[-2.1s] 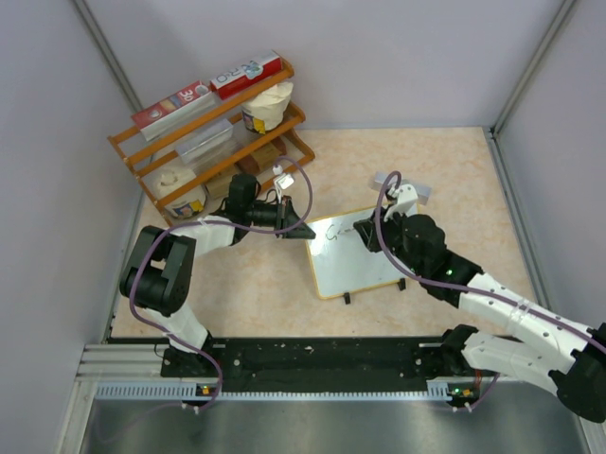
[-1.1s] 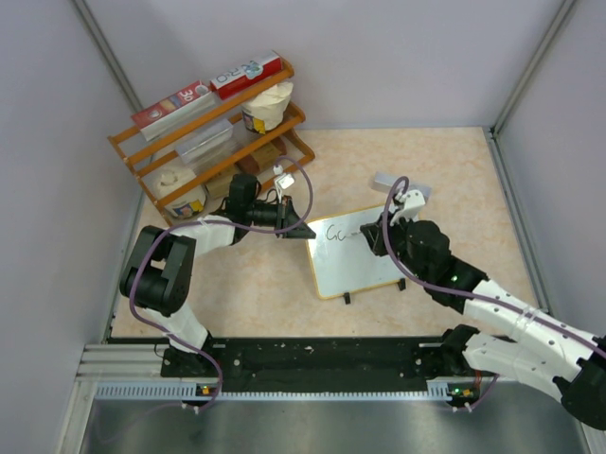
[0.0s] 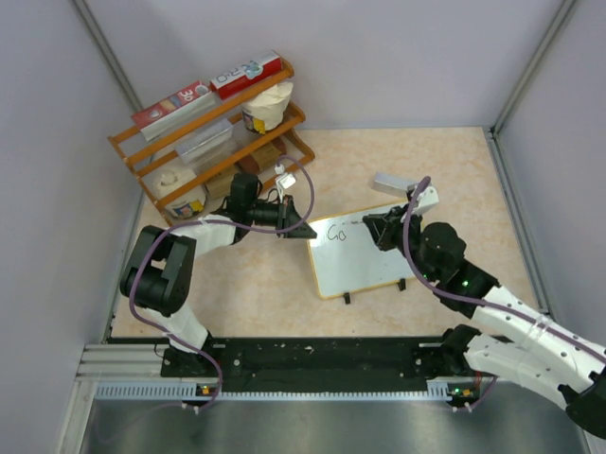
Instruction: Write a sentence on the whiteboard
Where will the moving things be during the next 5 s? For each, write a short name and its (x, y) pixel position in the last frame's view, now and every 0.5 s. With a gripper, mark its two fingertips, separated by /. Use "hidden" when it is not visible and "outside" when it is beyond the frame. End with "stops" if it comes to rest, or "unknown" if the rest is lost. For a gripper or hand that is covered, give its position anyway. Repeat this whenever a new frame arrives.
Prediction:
whiteboard marker: (368, 221) (368, 226) (369, 229) (370, 230) (371, 234) (374, 233) (374, 231) (373, 229) (379, 220) (384, 217) (383, 222)
robot's right gripper: (365, 216)/(368, 216) (367, 220)/(369, 219) (370, 223)/(372, 223) (369, 225)/(371, 225) (370, 229)/(372, 228) (373, 227)/(375, 227) (373, 225)/(375, 224) (371, 223)/(373, 223) (379, 213)/(381, 213) (383, 211)/(385, 210) (383, 220)/(385, 220)

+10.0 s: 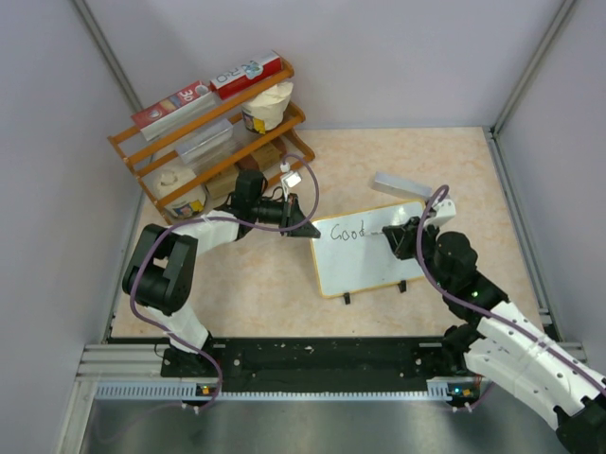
whiteboard marker: (386, 232) (387, 233) (392, 226) stops
robot's right gripper: (385, 227)/(387, 227) (387, 228)/(389, 227) (390, 220)/(392, 219) (397, 214)/(399, 214) (401, 217)/(403, 216) (397, 221)/(400, 220) (394, 218)/(396, 218) (395, 219)/(398, 219) (400, 219)/(402, 218) (396, 218)/(399, 217) (395, 219)/(397, 219)

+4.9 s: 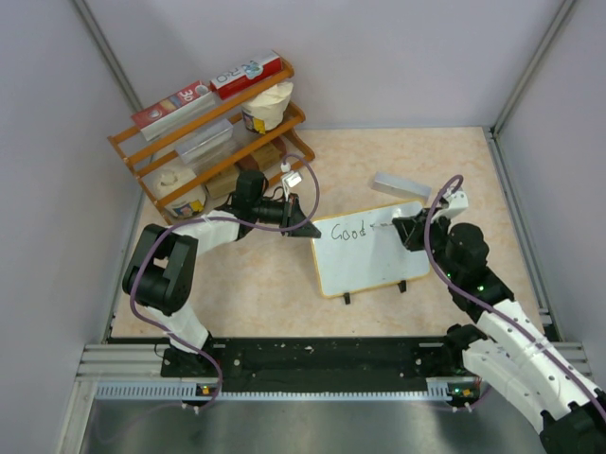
whiteboard marker: (396, 223) (398, 228) (401, 225) (403, 221) (403, 222) (403, 228) (403, 227) (406, 223) stops
robot's right gripper: (395, 219)/(397, 218) (397, 223)/(400, 222) (401, 220)/(403, 220) (403, 217)/(405, 216) (403, 217)/(406, 217) (403, 224)/(405, 224) (403, 223)/(405, 223) (406, 219)/(408, 219) (407, 219)/(409, 219) (407, 223)/(410, 223) (409, 224)/(411, 224)

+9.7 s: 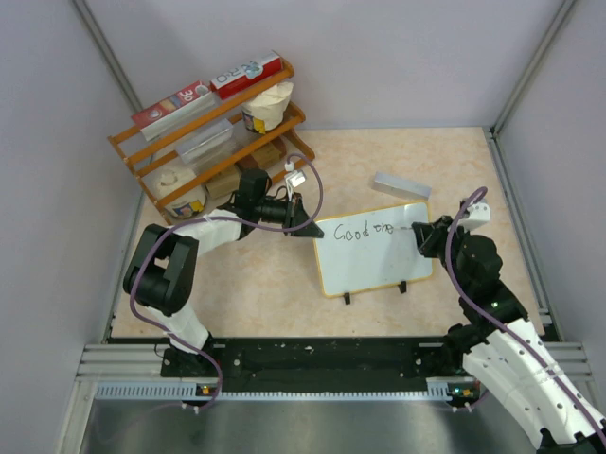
yellow-framed whiteboard: (373, 250) (373, 250) (372, 250) (372, 250) (372, 249) (367, 250) (355, 253) (358, 253) stops
whiteboard marker: (416, 227) (413, 227) (410, 227) (407, 227) (407, 227) (406, 228) (403, 229) (400, 230) (396, 232) (386, 237) (374, 241)
robot's left gripper: (323, 235)/(323, 235) (323, 235)/(323, 235) (317, 241)/(323, 250) (310, 266)/(320, 271) (332, 258)/(335, 259) (328, 258)/(328, 258) (312, 265)/(313, 266) (322, 263)/(322, 263) (310, 277)/(319, 281) (271, 244)/(291, 254) (333, 229)/(344, 248)
robot's right gripper: (416, 223)/(419, 223) (418, 216)/(420, 216) (407, 219)/(410, 219) (406, 222)/(408, 222) (405, 222)/(408, 222) (405, 222)/(407, 222) (402, 224)/(404, 224) (398, 224)/(400, 223) (395, 226)/(397, 225) (383, 231)/(385, 230) (368, 237)/(369, 236)

